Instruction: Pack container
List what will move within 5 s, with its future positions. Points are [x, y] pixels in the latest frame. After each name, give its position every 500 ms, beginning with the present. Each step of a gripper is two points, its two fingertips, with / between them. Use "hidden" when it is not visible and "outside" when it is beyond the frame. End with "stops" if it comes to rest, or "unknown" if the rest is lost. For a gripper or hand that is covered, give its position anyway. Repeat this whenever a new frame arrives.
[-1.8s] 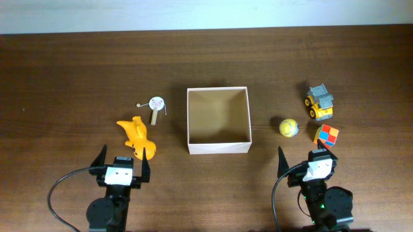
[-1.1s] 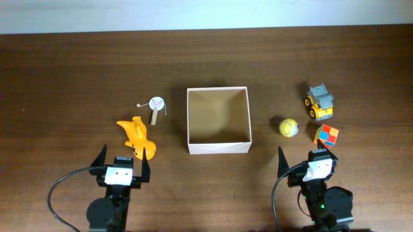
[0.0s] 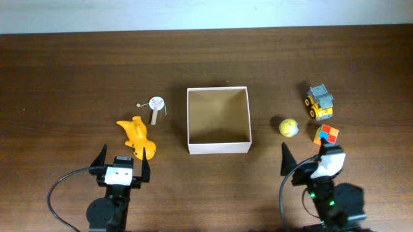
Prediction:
yellow and grey toy truck: [319, 102] hidden [319, 102] [319, 102] [319, 102] [317, 101] [315, 101] [303, 99] [257, 101] [212, 104] [203, 103]
robot's right gripper: [284, 144]/[318, 139] [290, 93]/[328, 91] [286, 94]/[319, 95] [313, 93]/[344, 92] [301, 101]/[328, 98] [298, 106]/[323, 104] [303, 106]/[317, 105] [299, 88]/[312, 89] [236, 75]/[239, 74] [191, 108]/[206, 103] [197, 100]/[213, 99]

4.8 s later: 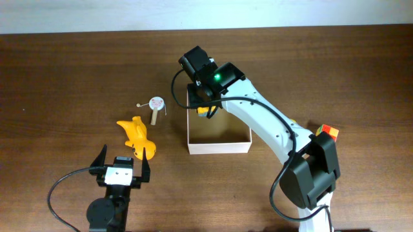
white open cardboard box: [219, 120] [217, 120] [214, 120] [210, 121] [210, 121] [210, 121] [210, 121] [210, 121] [210, 121] [213, 120] [220, 118]
yellow and grey toy truck: [205, 101] [201, 106] [196, 113] [193, 118] [193, 118] [193, 118] [193, 118] [192, 117] [191, 116] [194, 115] [200, 113]
robot's right gripper: [195, 99]/[211, 97] [192, 105]/[207, 104] [183, 107]/[211, 105] [189, 100]/[218, 96] [205, 88]/[220, 86] [201, 109]/[205, 107] [206, 105]/[209, 104] [206, 105]/[209, 105] [198, 108]/[200, 107] [220, 97]/[224, 96] [231, 95]/[234, 96]

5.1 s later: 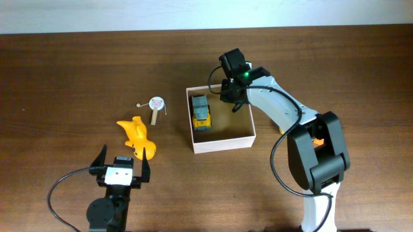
white open cardboard box: [221, 118] [225, 116] [229, 114] stops
yellow and grey toy truck: [201, 113] [206, 109] [212, 106] [215, 104] stops
multicoloured puzzle cube: [326, 136] [326, 136] [326, 136] [326, 136] [326, 136] [326, 136] [326, 136] [326, 136] [324, 134] [317, 119] [307, 102]
robot's right gripper: [232, 95]/[236, 95] [242, 95]/[244, 96] [229, 89]/[250, 92] [232, 82]/[258, 80] [279, 87]/[310, 91] [320, 96]/[353, 109] [302, 130]/[331, 140] [309, 133]/[335, 145] [315, 133]/[328, 139] [313, 128]/[325, 133] [302, 98]/[312, 102]

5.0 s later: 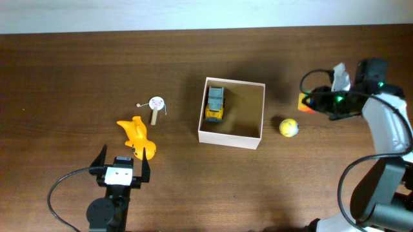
multicoloured puzzle cube: [309, 102] [284, 98] [259, 93] hidden hidden [247, 111] [243, 115] hidden hidden hidden hidden
robot's right gripper: [303, 100]/[313, 104] [255, 90]/[263, 87] [243, 94]/[257, 92] [249, 94]/[263, 93] [244, 94]/[258, 93] [242, 96]/[261, 97] [240, 96]/[252, 96] [224, 115]/[226, 115] [233, 131]/[234, 131] [238, 122]/[238, 122] [237, 129]/[237, 129]

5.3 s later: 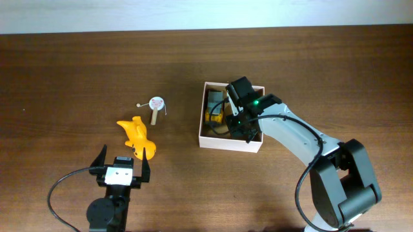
small yellow ball: hidden hidden [288, 128] [288, 128] [288, 128] [288, 128] [288, 128] [288, 128] [292, 118] [297, 102] [266, 104]
robot's right gripper: [239, 126]/[239, 126] [248, 117]/[248, 117] [254, 113]/[254, 113] [237, 105]/[250, 99] [272, 103]/[295, 104] [284, 118]/[308, 124] [279, 122]/[303, 127] [278, 124]/[299, 128] [284, 126]/[292, 128] [290, 100]/[299, 101] [253, 90]/[262, 87]

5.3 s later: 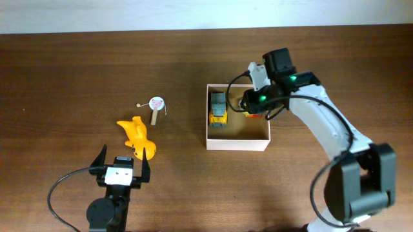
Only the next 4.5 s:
small yellow ball: [248, 105] [244, 105] [239, 104] stops
robot's left gripper: [107, 146]/[143, 149] [107, 146]/[143, 149] [107, 146]/[143, 149] [107, 146]/[143, 149] [106, 140]/[142, 144] [119, 119]/[151, 123] [135, 135]/[155, 134] [122, 132]/[143, 128] [127, 134]/[140, 131] [135, 131]/[135, 131]
robot's right gripper: [242, 105]/[249, 104] [227, 109]/[247, 104] [239, 92]/[267, 87] [318, 87]/[351, 99] [312, 110]/[343, 123] [307, 110]/[337, 123] [307, 110]/[337, 123] [307, 110]/[337, 123] [307, 105]/[337, 118] [307, 105]/[338, 118]

